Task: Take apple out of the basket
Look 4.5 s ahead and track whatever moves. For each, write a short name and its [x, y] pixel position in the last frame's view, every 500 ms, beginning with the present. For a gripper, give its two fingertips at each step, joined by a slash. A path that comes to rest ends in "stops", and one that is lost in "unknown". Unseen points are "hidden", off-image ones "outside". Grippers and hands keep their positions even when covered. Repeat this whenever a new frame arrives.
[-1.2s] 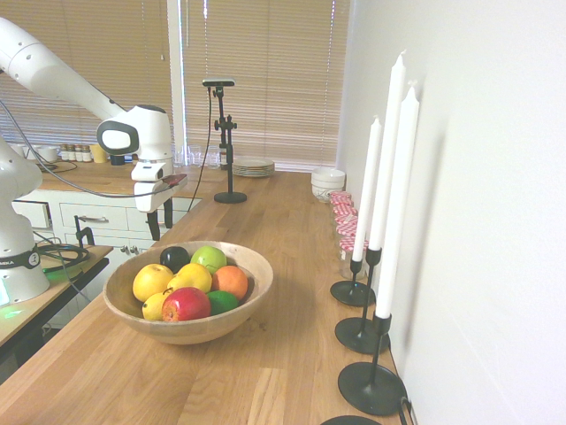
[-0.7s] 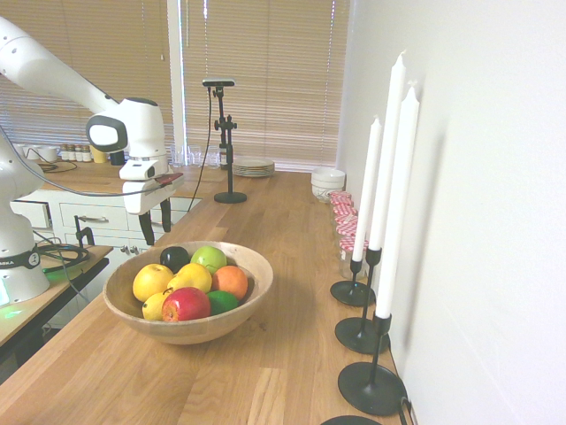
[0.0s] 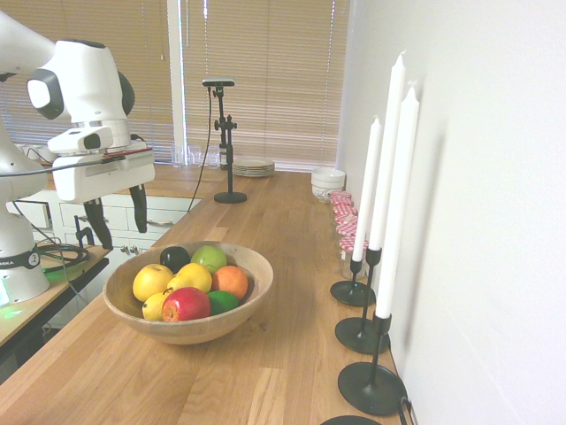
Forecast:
red apple: [186, 308] [186, 308] [186, 308] [188, 309] [191, 311] [197, 279] [204, 246] [228, 203] [243, 192] [237, 237]
robot gripper: [108, 249]/[142, 233] [96, 276]/[138, 256] [138, 290]/[174, 265] [155, 312]/[186, 284] [172, 334]/[197, 304] [181, 298]/[203, 272] [190, 263]/[208, 241] [220, 214]/[231, 198] [238, 201]/[245, 188] [230, 245]/[239, 232]

